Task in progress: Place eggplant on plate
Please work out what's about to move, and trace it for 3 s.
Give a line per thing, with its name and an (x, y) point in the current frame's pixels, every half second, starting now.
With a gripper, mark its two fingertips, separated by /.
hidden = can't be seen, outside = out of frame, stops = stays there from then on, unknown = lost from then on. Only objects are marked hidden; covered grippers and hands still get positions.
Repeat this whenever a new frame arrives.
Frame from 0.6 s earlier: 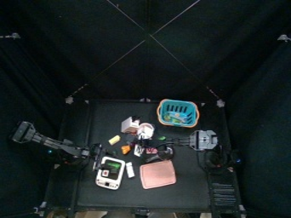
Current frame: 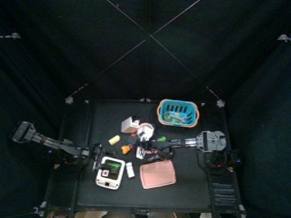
purple toy eggplant: (136, 145) (145, 152) (154, 160) (165, 167) (167, 168) stops
robot's right gripper: (133, 152)/(135, 145) (142, 158)/(145, 152) (154, 168)/(157, 163) (162, 173)/(167, 168) (164, 174)/(169, 171) (164, 175)/(170, 171) (164, 174)/(171, 169)

